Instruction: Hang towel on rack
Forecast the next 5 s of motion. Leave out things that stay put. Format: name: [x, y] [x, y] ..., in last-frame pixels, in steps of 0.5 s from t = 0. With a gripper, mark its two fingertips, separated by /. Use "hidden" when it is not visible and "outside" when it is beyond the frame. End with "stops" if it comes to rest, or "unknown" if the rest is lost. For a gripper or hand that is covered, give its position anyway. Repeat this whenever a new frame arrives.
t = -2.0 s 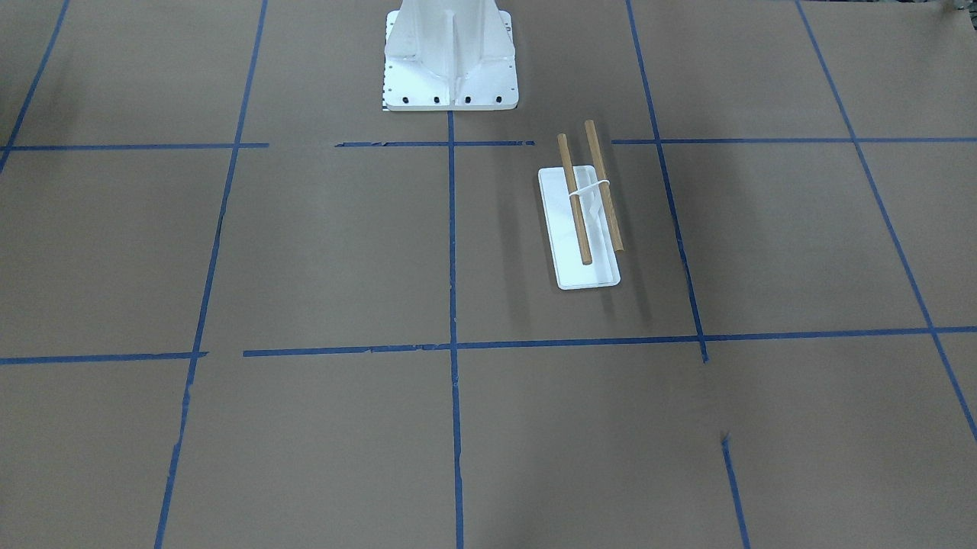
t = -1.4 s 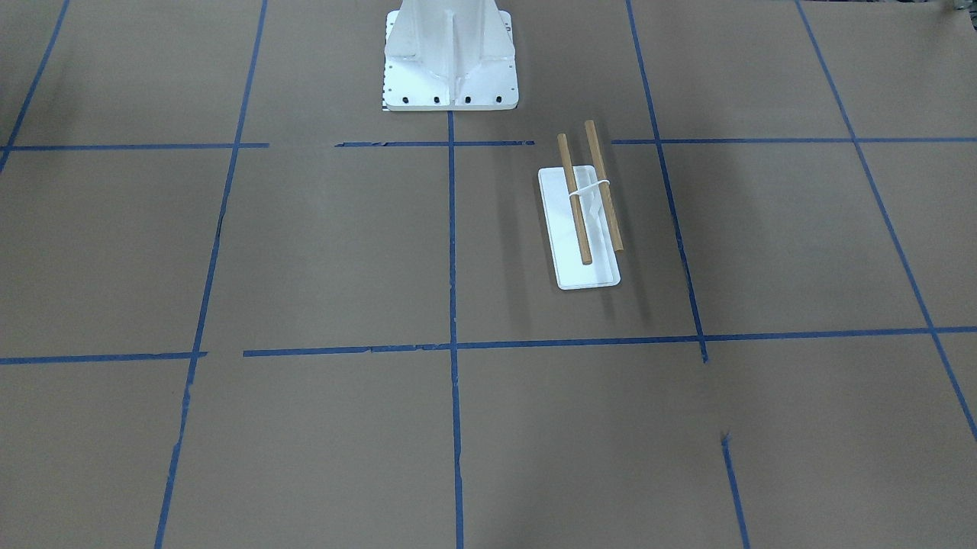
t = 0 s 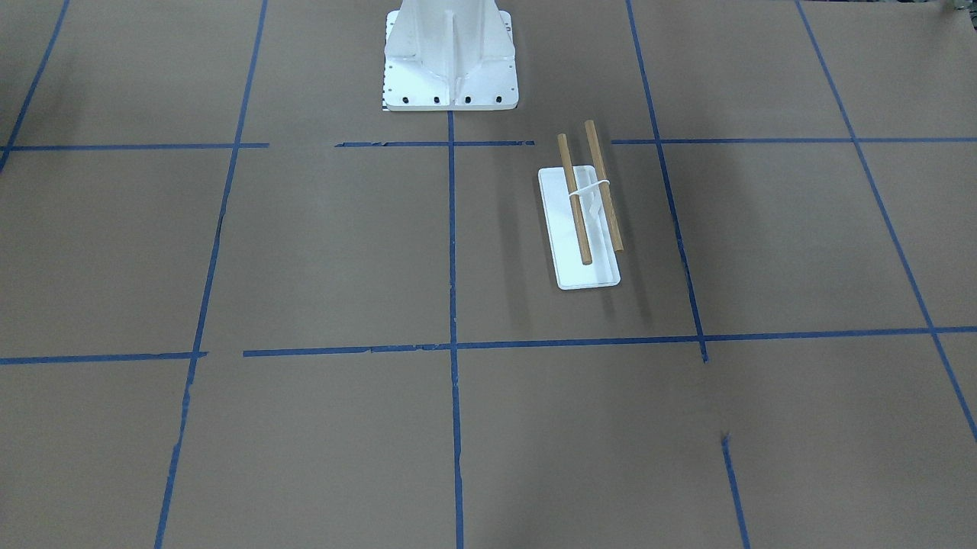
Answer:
purple towel: hidden hidden hidden [192, 293] [252, 273] [356, 238] [397, 220] [423, 206] [425, 203] [431, 201] [465, 203]
robot's left gripper: outside outside outside/[934, 210] [878, 268]/[813, 238] [678, 244]/[630, 235] [549, 227]/[510, 230] [479, 216]/[442, 225] [453, 201]/[419, 210] [436, 202]/[427, 204] [433, 202]/[432, 202] [467, 192]/[466, 192]
robot's right gripper: outside outside outside [50, 227]/[49, 227] [253, 212]/[252, 212] [358, 160]/[356, 160] [403, 138]/[402, 139] [413, 132]/[412, 133] [413, 133]/[412, 133] [414, 132]/[411, 134] [395, 140]/[352, 161]

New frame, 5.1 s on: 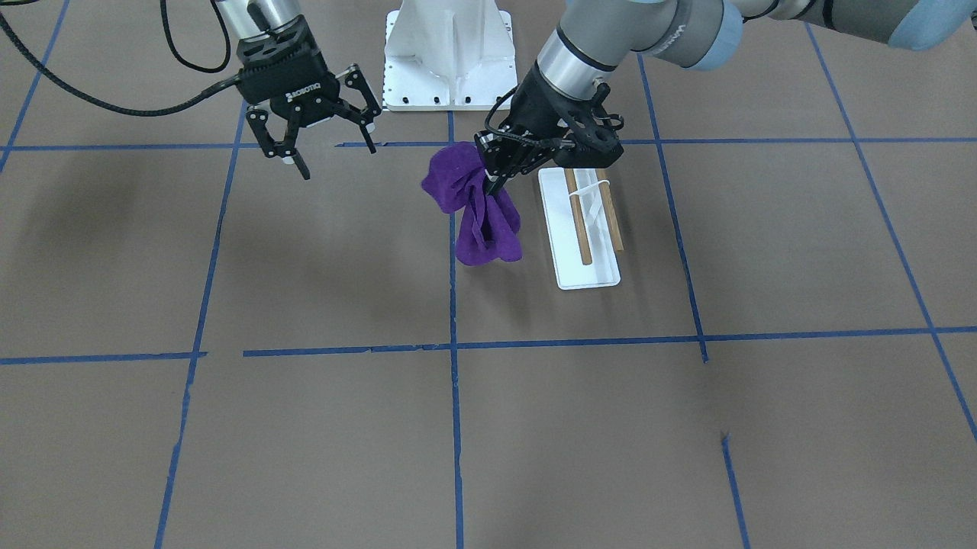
purple towel: [475, 203] [519, 209] [563, 216] [581, 222] [589, 227] stops
robot's left gripper: [488, 190]/[487, 190] [566, 193]/[565, 193] [620, 205]/[619, 205] [651, 221]/[650, 220] [664, 227]/[642, 219] [756, 239]/[696, 214] [975, 256]/[902, 233] outside outside outside outside
robot's right gripper: [373, 153]/[315, 176] [237, 212]/[171, 231] [91, 237]/[17, 262] [30, 244]/outside [4, 238]/outside outside outside outside stops

